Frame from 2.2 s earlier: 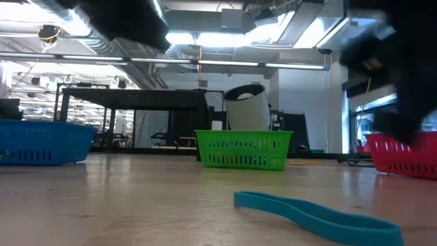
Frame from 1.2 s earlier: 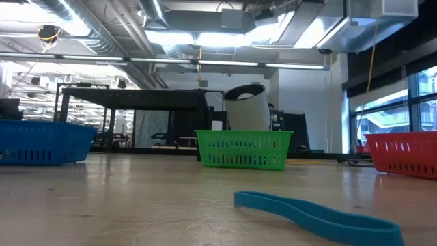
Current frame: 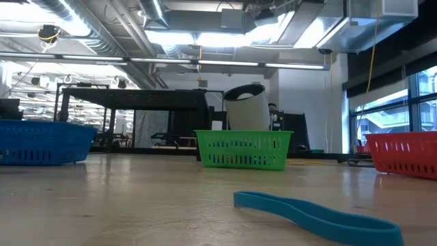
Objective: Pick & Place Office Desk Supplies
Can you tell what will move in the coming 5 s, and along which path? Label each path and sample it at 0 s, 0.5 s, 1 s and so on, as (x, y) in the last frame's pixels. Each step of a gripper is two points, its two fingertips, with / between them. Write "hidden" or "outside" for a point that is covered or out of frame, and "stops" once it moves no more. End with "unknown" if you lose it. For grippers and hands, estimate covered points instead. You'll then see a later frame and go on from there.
robot's left gripper: outside outside (72, 67)/(72, 67) (38, 113)/(39, 113) (44, 117)/(46, 119) (54, 105)/(56, 108) (78, 87)/(81, 89) (87, 60)/(88, 57) (84, 56)/(84, 52) (84, 55)/(84, 51) (89, 52)/(90, 48)

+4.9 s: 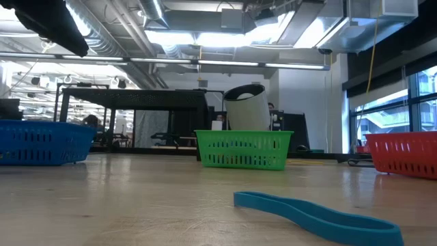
blue rubber band: hidden (348, 43) (289, 20) (251, 6) (239, 2) (231, 4) (220, 11) (207, 20) (102, 74) (48, 112) hidden
robot's left gripper: (87, 54)/(87, 50) (116, 24)/(115, 16) outside outside outside outside outside (217, 11)/(217, 11) (97, 94)/(97, 94) (46, 120)/(46, 120) (38, 125)/(40, 129)
robot's right gripper: outside (428, 61)/(427, 62) (283, 11)/(282, 11) outside outside outside outside outside outside outside outside

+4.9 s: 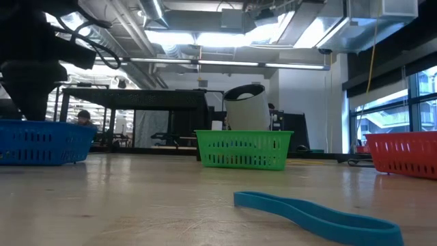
blue rubber band: (321, 219) (321, 219) (321, 219) (321, 219) (321, 219) (315, 208) (293, 184) (231, 128) hidden hidden hidden
robot's left gripper: (39, 125)/(40, 128) (69, 97)/(74, 99) (137, 59)/(138, 47) (207, 92)/(199, 88) (242, 163)/(223, 163) (273, 210)/(258, 219) (263, 212)/(262, 212) (210, 80)/(210, 80) outside (135, 23)/(135, 23) (33, 115)/(33, 115)
robot's right gripper: outside outside/(263, 17) outside/(315, 52) (265, 31)/(263, 51) (253, 40)/(255, 58) (251, 45)/(252, 60) (252, 46)/(252, 60) (252, 49)/(252, 61) (245, 56)/(248, 66) (242, 58)/(246, 68) (242, 59)/(246, 69)

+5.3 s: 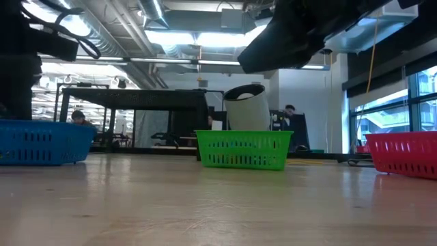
black stapler: (354, 158) (354, 158) (354, 158) (354, 158) (354, 158) (354, 158) (354, 157) (354, 155) (337, 130) (296, 70) (254, 9)
robot's left gripper: (29, 122)/(29, 123) (32, 114)/(33, 118) (62, 84)/(64, 85) (71, 78)/(73, 79) (72, 78)/(74, 79) (77, 76)/(79, 77) (78, 76)/(80, 77) (79, 76)/(82, 76) (92, 71)/(95, 70) (143, 30)/(145, 24) (183, 9)/(185, 1)
robot's right gripper: (240, 61)/(245, 70) (236, 63)/(243, 74) (229, 48)/(239, 61) (305, 76)/(310, 75) (351, 132)/(361, 127) (340, 147)/(352, 144) (343, 167)/(354, 163) (347, 166)/(348, 166) (338, 145)/(339, 144) (278, 70)/(279, 71) (246, 1)/(246, 2)

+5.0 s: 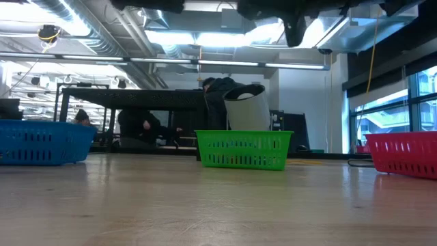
black stapler: (254, 9) (244, 1) hidden hidden hidden hidden hidden hidden hidden (218, 14) (113, 71)
robot's left gripper: (183, 9)/(185, 1) outside outside outside (251, 0)/outside (245, 14)/outside outside outside outside (233, 6)/(233, 5) (110, 85)/(110, 85)
robot's right gripper: (246, 1)/(246, 2) outside outside outside outside outside outside outside outside outside/(249, 17) (259, 3)/(251, 24)

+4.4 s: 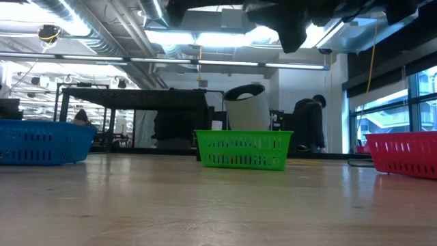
black stapler: (239, 2) (134, 60) (69, 98) (34, 119) (27, 120) (19, 119) hidden hidden hidden hidden hidden
robot's left gripper: outside (138, 72)/(138, 72) (41, 118)/(41, 118) (21, 129)/(22, 132) (20, 120)/(21, 124) (4, 111)/(5, 118) (14, 99)/(15, 103) (64, 82)/(67, 82) (82, 77)/(86, 77) (88, 75)/(92, 76) (91, 74)/(95, 75)
robot's right gripper: outside/(249, 16) (259, 3)/(251, 23) (259, 4)/(251, 24) (254, 12)/(249, 29) (252, 32)/(251, 45) (252, 32)/(251, 45) (252, 33)/(251, 45) (266, 87)/(274, 89) (306, 144)/(316, 145) (352, 158)/(361, 155) (359, 170)/(368, 167)

